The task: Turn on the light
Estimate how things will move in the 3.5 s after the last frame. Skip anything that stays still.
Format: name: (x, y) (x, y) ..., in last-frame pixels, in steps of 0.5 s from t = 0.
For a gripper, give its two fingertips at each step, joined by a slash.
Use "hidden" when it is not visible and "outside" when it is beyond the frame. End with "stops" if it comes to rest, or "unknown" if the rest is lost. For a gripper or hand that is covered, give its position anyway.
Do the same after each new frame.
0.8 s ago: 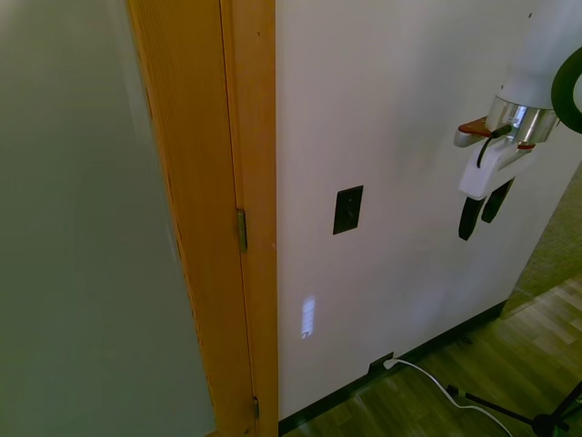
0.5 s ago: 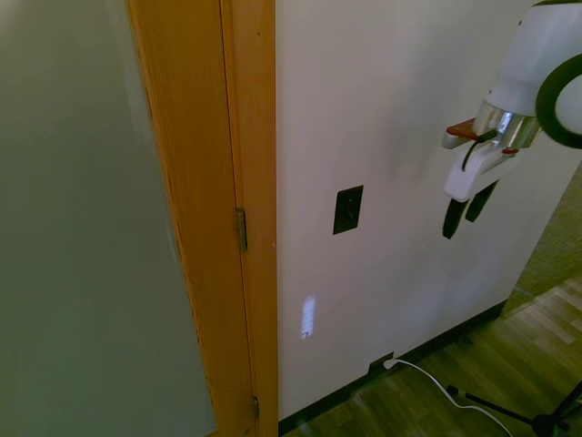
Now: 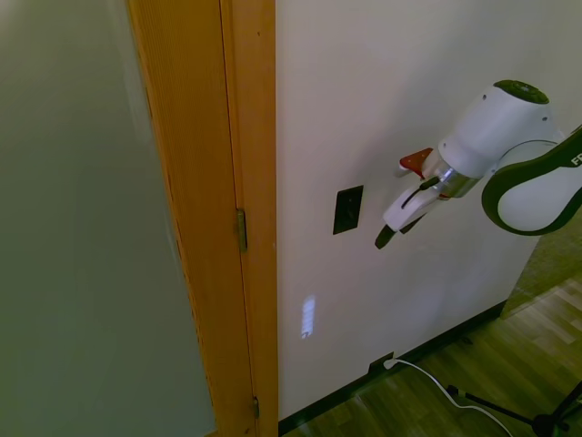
robot gripper: (378, 247)/(403, 232) (357, 235)/(381, 222) (343, 227)/(362, 218) (345, 224)/(355, 219) (347, 220)/(352, 217) (350, 218)/(353, 216) (354, 220)/(357, 218) (358, 221)/(361, 219)

